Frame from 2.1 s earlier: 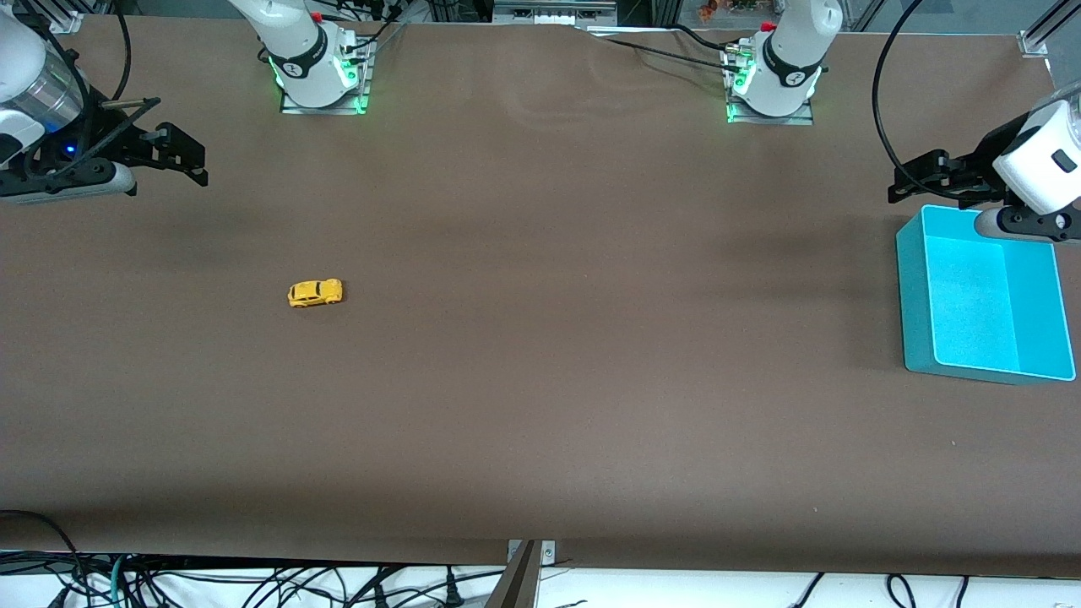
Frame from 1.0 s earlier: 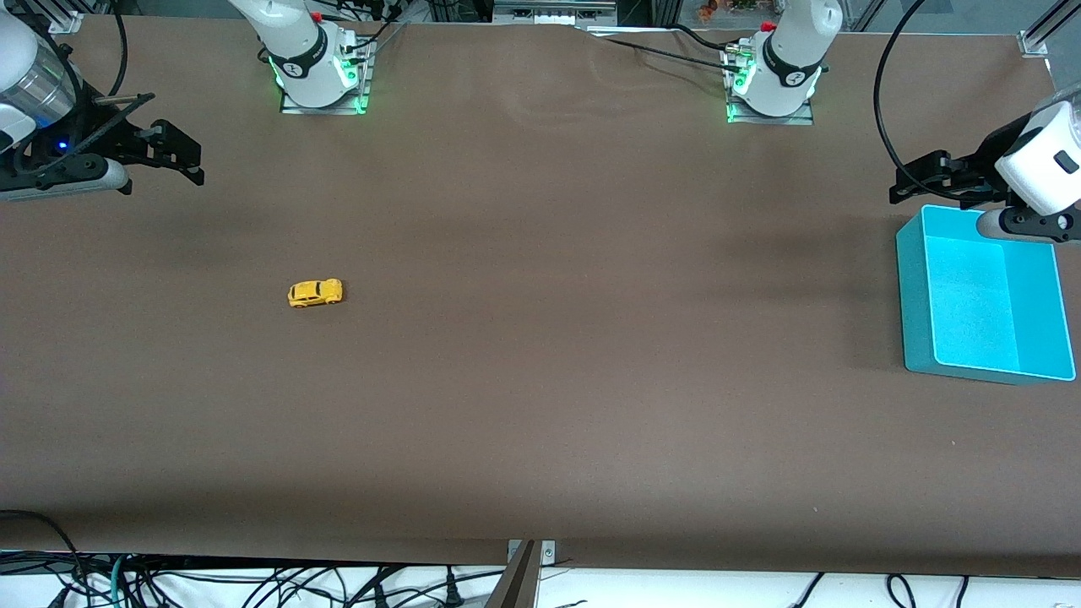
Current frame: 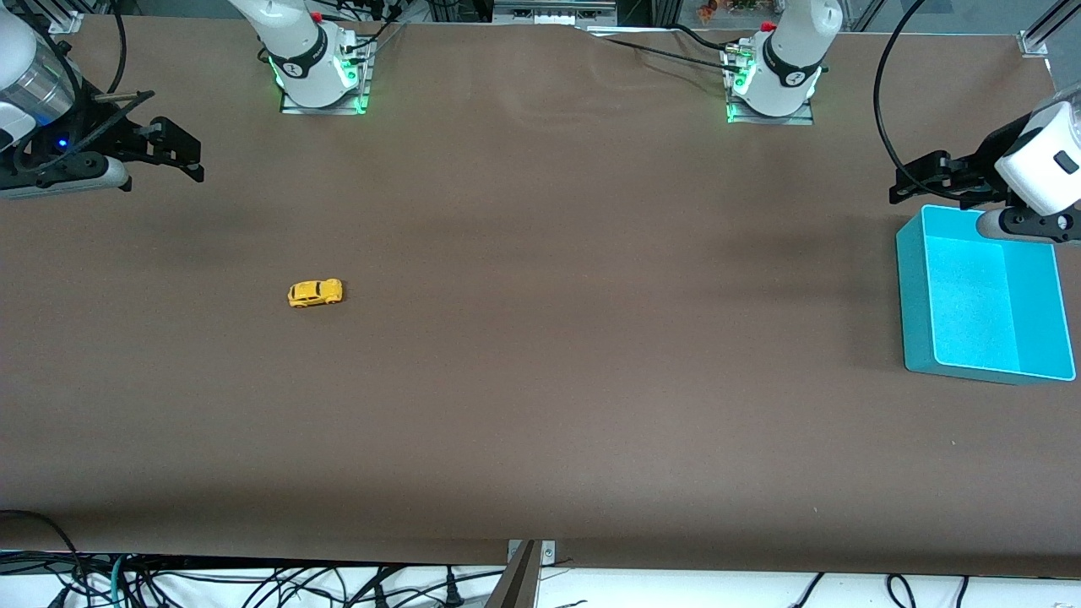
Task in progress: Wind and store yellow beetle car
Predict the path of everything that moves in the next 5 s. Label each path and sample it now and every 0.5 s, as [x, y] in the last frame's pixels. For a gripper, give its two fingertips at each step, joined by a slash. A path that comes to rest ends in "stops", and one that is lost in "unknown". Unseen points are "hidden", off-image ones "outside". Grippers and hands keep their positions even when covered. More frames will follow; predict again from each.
yellow beetle toy car: [316, 292] [316, 292] [316, 292] [316, 292] [316, 292] [316, 294] [316, 296] [316, 299] [309, 301] [300, 303] [290, 306]
robot's right gripper: [132, 185]/[199, 176] [133, 186]/[200, 176] [135, 186]/[201, 177] [177, 204]/[237, 185] [240, 277]/[275, 235] [292, 305]/[302, 262] [306, 317]/[312, 277] [311, 308]/[314, 291] [329, 309]/[331, 291] [324, 310]/[327, 293] [281, 314]/[284, 297]

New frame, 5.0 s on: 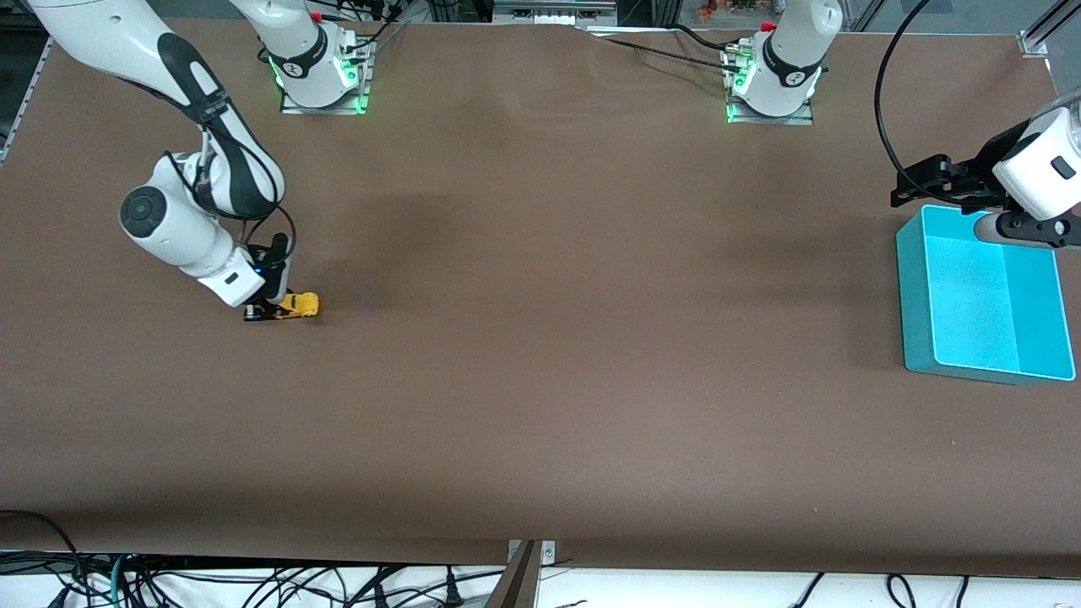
yellow beetle toy car: [292, 306] [270, 306] [247, 307] [325, 304] [451, 299] [577, 294] [723, 287] [868, 279] stops
robot's left gripper: [896, 198]/[960, 206] [896, 198]/[960, 206] [896, 198]/[960, 206] [897, 199]/[960, 206] [897, 199]/[961, 206] [892, 199]/[956, 207] [883, 203]/[945, 211] [867, 198]/[923, 220] [879, 214]/[913, 259] [879, 230]/[897, 277] [876, 239]/[889, 283]
robot's right gripper: [285, 314]/[288, 297] [233, 316]/[237, 299] [232, 316]/[235, 299] [242, 322]/[247, 286] [225, 335]/[228, 290] [176, 312]/[188, 259] [126, 265]/[169, 214] [131, 209]/[197, 184] [129, 189]/[195, 174] stops

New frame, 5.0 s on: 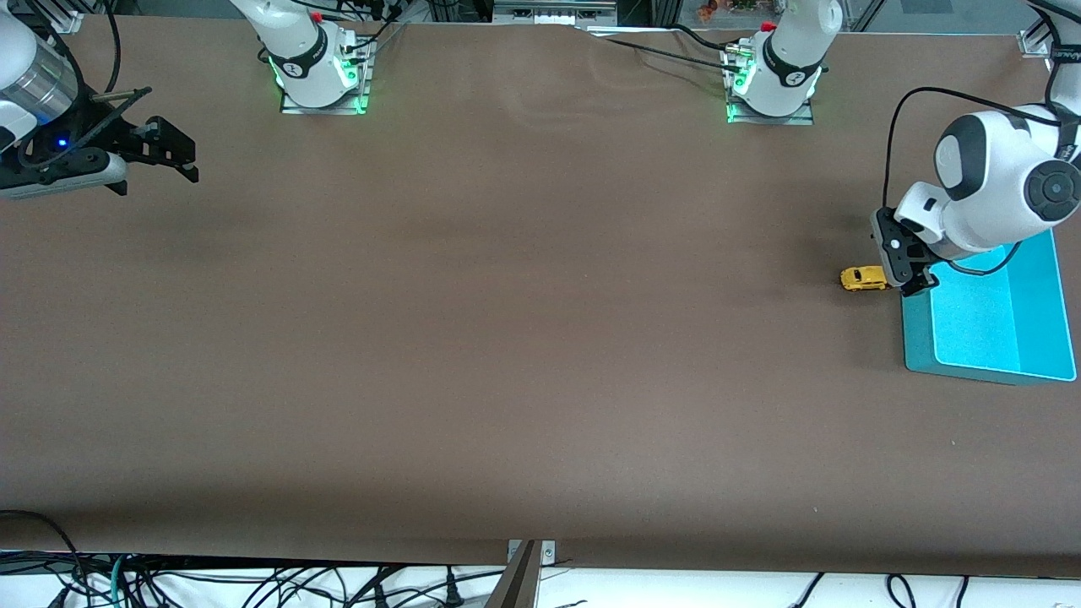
yellow beetle toy car: [868, 279] [868, 279] [868, 279] [868, 278] [868, 276] [868, 274] [882, 272] [941, 279] [985, 281] [981, 291] [964, 298]
robot's left gripper: [877, 238]/[890, 283] [877, 244]/[889, 286] [871, 255]/[882, 295] [866, 255]/[876, 294] [862, 261]/[869, 288] [862, 266]/[866, 285] [875, 262]/[877, 284] [943, 267]/[946, 290] [990, 270]/[990, 292] [976, 283]/[976, 304] [959, 290]/[960, 310]

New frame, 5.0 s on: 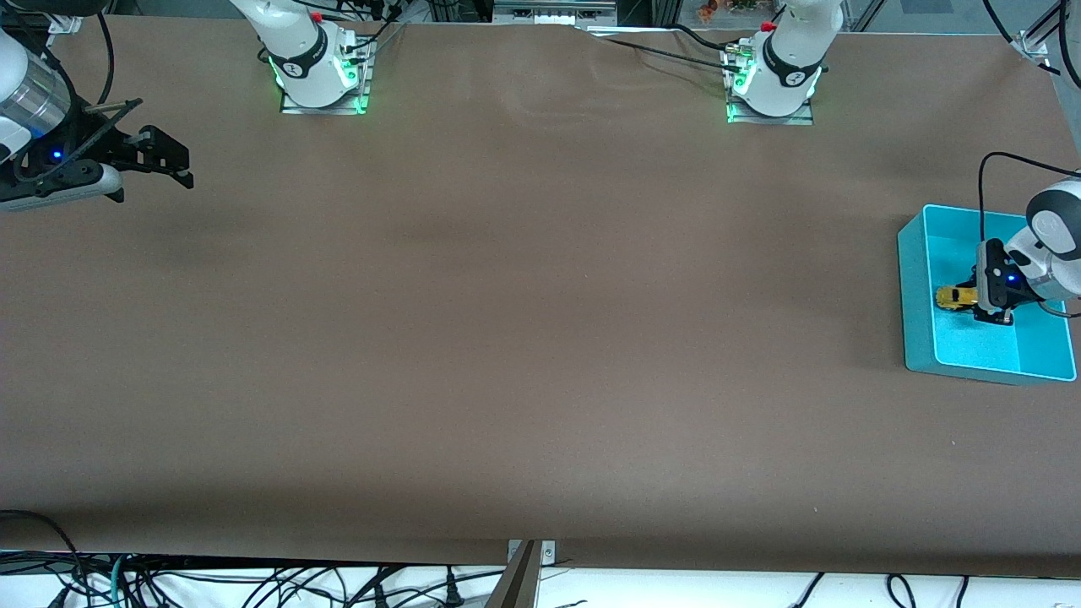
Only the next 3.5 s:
robot's left gripper: [960, 289]/[961, 309] [965, 291]/[967, 318] [1000, 280]/[1011, 326] [971, 281]/[1001, 329] [878, 279]/[920, 323] [844, 255]/[898, 283] [883, 235]/[952, 260] [894, 208]/[964, 221]

